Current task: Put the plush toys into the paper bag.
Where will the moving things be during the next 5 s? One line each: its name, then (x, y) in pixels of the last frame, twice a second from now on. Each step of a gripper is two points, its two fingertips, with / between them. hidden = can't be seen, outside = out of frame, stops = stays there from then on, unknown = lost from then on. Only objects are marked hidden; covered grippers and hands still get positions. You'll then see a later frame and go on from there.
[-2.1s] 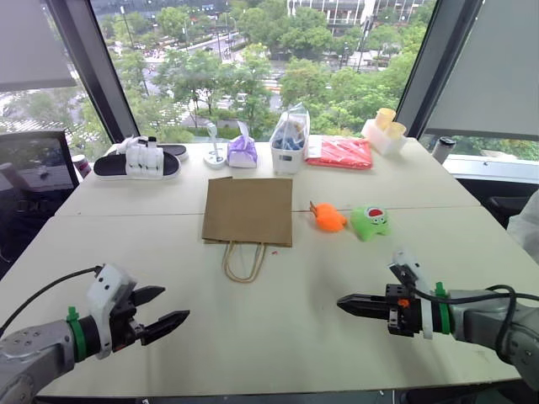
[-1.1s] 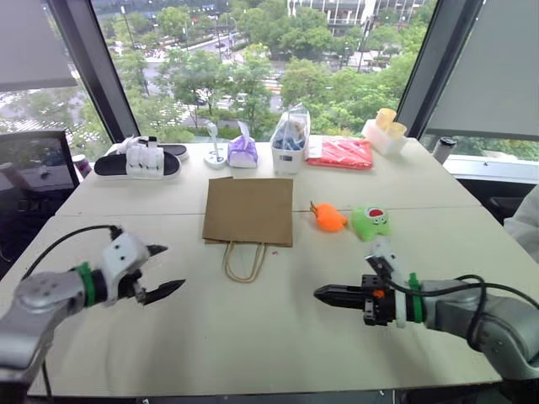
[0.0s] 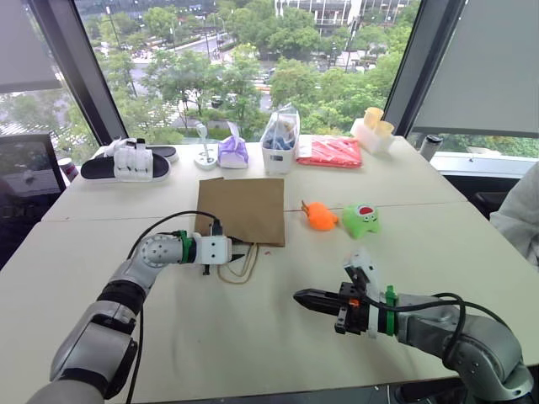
brown paper bag: (241, 213) (233, 214) (228, 224) (232, 229) (237, 234) (240, 231) (239, 230) (236, 230) (233, 232) (232, 228) (233, 225)
orange plush toy: (320, 216) (314, 216) (314, 216) (313, 216) (312, 216) (311, 216) (310, 216) (308, 215) (305, 215) (309, 204) (304, 196)
green plush toy: (360, 221) (354, 219) (353, 219) (353, 218) (352, 218) (351, 218) (350, 217) (348, 217) (345, 216) (345, 216) hidden
left gripper: (243, 242)/(245, 254) (221, 229)/(223, 231) (227, 223)/(229, 226) (247, 219)/(248, 221) (266, 215)/(268, 217) (268, 198)/(270, 201) (261, 188)/(263, 190) (256, 180)/(257, 182) (253, 181)/(255, 183) (249, 177)/(251, 180) (249, 172)/(250, 175)
right gripper: (293, 295)/(296, 294) (296, 293)/(298, 291) (284, 275)/(287, 273) (261, 262)/(265, 259) (239, 248)/(243, 245) (251, 236)/(256, 232) (272, 222)/(277, 218) (290, 213)/(299, 207) (296, 219)/(314, 208) (304, 210)/(316, 202) (302, 203)/(311, 195)

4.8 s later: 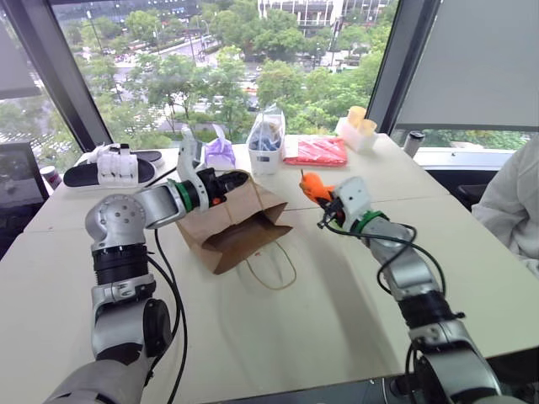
orange plush toy: (316, 189) (285, 208) (255, 227) (245, 230) (243, 230) (243, 231) (243, 231) (241, 230) (238, 227) stops
green plush toy: hidden hidden (349, 217) (350, 217) (351, 218) (352, 218) (353, 219) (329, 222) (270, 230) (267, 225) (263, 221)
left gripper: (247, 173)/(248, 176) (251, 171)/(253, 173) (256, 168)/(258, 171) (259, 168)/(260, 171) (260, 168)/(262, 171) (259, 169)/(261, 172) (259, 171)/(260, 174) (258, 166)/(260, 169) (256, 152)/(258, 155) (257, 155)/(259, 158) (258, 158)/(260, 161)
right gripper: (313, 196)/(323, 189) (284, 214)/(293, 202) (254, 231)/(263, 215) (247, 235)/(255, 213) (252, 240)/(259, 207) (288, 228)/(306, 203) (324, 220)/(350, 211) (320, 223)/(339, 217) (269, 234)/(276, 222) (260, 233)/(271, 213) (251, 231)/(267, 203)

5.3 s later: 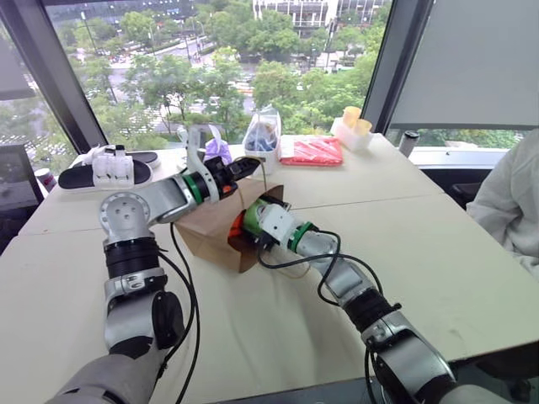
brown paper bag: (230, 225) (232, 224) (233, 223) (237, 220) (248, 218) (264, 224) (279, 231) (288, 233) (291, 233) (294, 235) (299, 233)
green plush toy: (261, 218) (262, 220) (261, 221) (262, 216) (268, 209) (278, 214) (288, 219) (294, 221) (297, 221) (299, 221) hidden
left gripper: (259, 160)/(260, 162) (255, 159)/(257, 161) (252, 157)/(254, 160) (253, 154)/(255, 156) (256, 150)/(258, 153) (253, 152)/(256, 154) (250, 153)/(254, 156) (228, 194)/(240, 199) (231, 229)/(249, 245) (254, 234)/(274, 257) (267, 228)/(284, 248)
right gripper: (246, 231)/(264, 198) (262, 247)/(277, 224) (279, 263)/(287, 256) (295, 246)/(299, 245) (308, 215)/(312, 214) (319, 208)/(323, 207) (330, 201)/(334, 200) (318, 228)/(322, 226) (286, 252)/(291, 249) (274, 246)/(279, 243) (279, 250)/(284, 247)

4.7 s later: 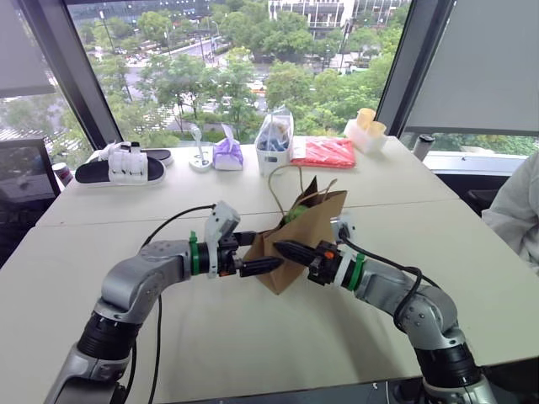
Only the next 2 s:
brown paper bag: (296, 237) (302, 231) (309, 226) stops
left gripper: (264, 236)/(285, 261) (269, 222)/(283, 239) (275, 209)/(282, 217) (273, 210)/(277, 218) (263, 198)/(272, 229)
right gripper: (272, 244)/(277, 242) (283, 254)/(288, 251) (294, 264)/(298, 261) (302, 271)/(307, 268) (302, 269)/(307, 267)

